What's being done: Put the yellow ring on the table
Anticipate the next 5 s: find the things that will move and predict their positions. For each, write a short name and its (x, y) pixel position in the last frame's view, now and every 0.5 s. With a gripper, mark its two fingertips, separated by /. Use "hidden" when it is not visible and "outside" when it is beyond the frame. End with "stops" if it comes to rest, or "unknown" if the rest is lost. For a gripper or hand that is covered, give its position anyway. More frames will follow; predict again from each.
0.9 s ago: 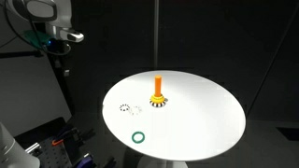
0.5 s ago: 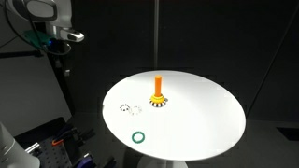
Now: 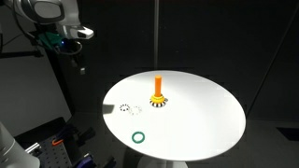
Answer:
gripper: (81, 74)/(75, 67) (103, 74)/(97, 69) (120, 77)/(114, 73) (126, 78)/(120, 74) (127, 78)/(122, 74) (136, 85)/(131, 79) (146, 90)/(142, 84) (153, 94)/(149, 88) (156, 96)/(151, 90) (158, 98)/(154, 92) (159, 100)/(154, 94)

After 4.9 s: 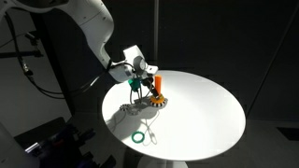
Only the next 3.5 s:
yellow ring: (158, 97) (159, 96) (157, 88) (156, 80) (151, 78) (146, 77) (144, 90) (143, 104)
gripper: (159, 100)/(154, 93) (159, 98)/(156, 94) (160, 94)/(156, 90) (157, 85)/(153, 80) (151, 75)/(148, 70) (145, 77)/(142, 72) (141, 86)/(137, 79) (137, 88)/(132, 82)

